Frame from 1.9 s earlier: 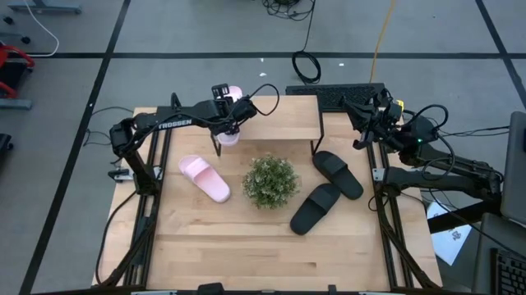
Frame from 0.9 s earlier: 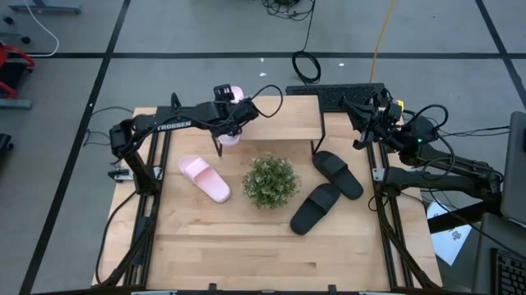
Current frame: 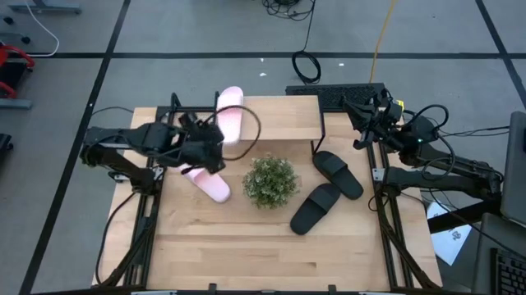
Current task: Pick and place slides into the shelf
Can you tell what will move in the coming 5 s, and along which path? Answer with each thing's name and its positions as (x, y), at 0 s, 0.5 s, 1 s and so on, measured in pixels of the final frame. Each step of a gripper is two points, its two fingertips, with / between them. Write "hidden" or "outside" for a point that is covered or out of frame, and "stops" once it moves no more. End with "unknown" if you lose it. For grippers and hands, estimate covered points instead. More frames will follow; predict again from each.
robot's left gripper: (214, 130)/(222, 144) (204, 175)/(212, 184) (195, 184)/(204, 191) (195, 180)/(203, 187) (190, 177)/(199, 184) (195, 176)/(203, 182) (197, 171)/(205, 178) (193, 173)/(201, 179) (194, 173)/(201, 179) (192, 173)/(200, 179) (191, 172)/(195, 175)

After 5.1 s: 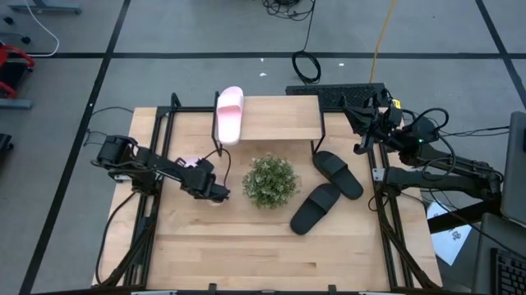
pink slide sandal: (203, 181) (216, 166) (228, 152) (240, 136) (250, 121) (258, 109) (257, 114) stops
robot's left gripper: (191, 173)/(193, 174) (199, 171)/(199, 171) (213, 155)/(213, 155) (247, 84)/(247, 84) (256, 89)/(256, 89) (254, 93)/(254, 93) (253, 97)/(253, 97) (250, 98)/(250, 98) (249, 103)/(249, 103) (248, 102)/(249, 104) (248, 101)/(251, 108)
robot's right gripper: (344, 107)/(344, 107) (344, 107)/(344, 107) (344, 107)/(344, 107) (345, 106)/(345, 106) (350, 96)/(350, 96) stops

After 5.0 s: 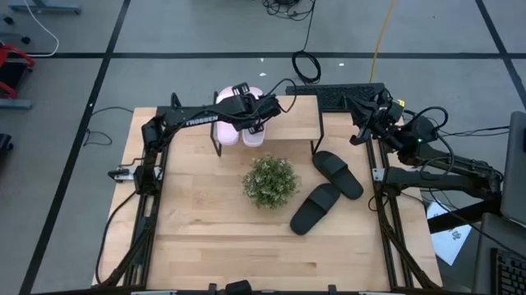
robot's left gripper: (248, 101)/(251, 108) (248, 99)/(252, 109) (245, 93)/(251, 106) (222, 81)/(234, 95) (196, 83)/(210, 97) (199, 87)/(212, 101) (200, 89)/(213, 104) (201, 90)/(213, 105) stops
robot's right gripper: (348, 97)/(348, 97) (348, 97)/(348, 97) (348, 97)/(348, 97) (335, 126)/(335, 126) (328, 164)/(328, 164) (330, 173)/(330, 173) (321, 154)/(321, 154) (342, 117)/(342, 117) (353, 158)/(353, 158) (349, 168)/(349, 168) (341, 163)/(341, 163)

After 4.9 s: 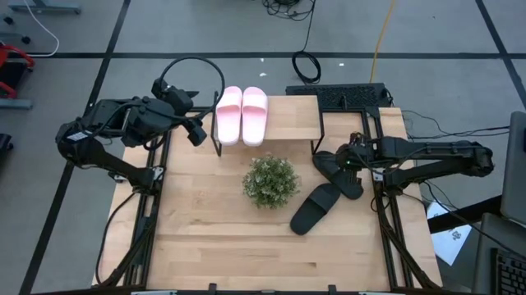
black slide sandal: (338, 175) (338, 175) (338, 175) (338, 175) (338, 175) (338, 175) (338, 175) (345, 175) (350, 173) (334, 161) (298, 127)
robot's right gripper: (343, 161)/(343, 161) (340, 170)/(340, 170) (340, 171)/(340, 170) (344, 177)/(342, 169) (342, 174)/(340, 166) (339, 168)/(338, 160) (340, 164)/(340, 163) (348, 163)/(348, 163) (351, 156)/(351, 156) (334, 142)/(334, 142) (306, 114)/(306, 114)

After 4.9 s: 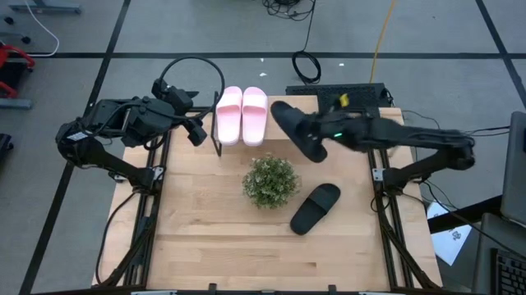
black slide sandal: (299, 131) (295, 108) (303, 107) (300, 109) (300, 109) (302, 111) (305, 115) stops
robot's right gripper: (307, 116)/(307, 116) (304, 95)/(304, 95) (317, 93)/(317, 93) (307, 97)/(307, 97) (310, 95)/(310, 95) (312, 99)/(312, 99) (315, 103)/(315, 103) (315, 103)/(315, 103) (315, 103)/(315, 103) (313, 106)/(314, 105) (312, 109)/(313, 108)

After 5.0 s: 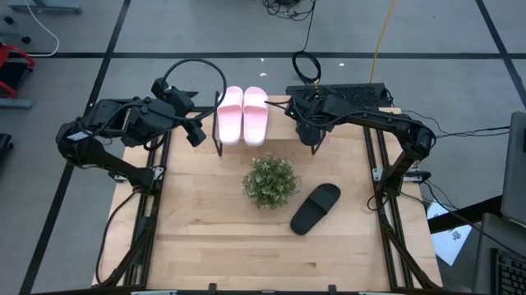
robot's right gripper: (312, 109)/(313, 108) (309, 112)/(313, 106) (307, 114)/(312, 106) (307, 113)/(315, 102) (316, 159)/(318, 146) (336, 193)/(336, 180) (335, 202)/(337, 190) (324, 217)/(326, 207) (323, 218)/(326, 209) (321, 211)/(325, 203) (321, 211)/(326, 204)

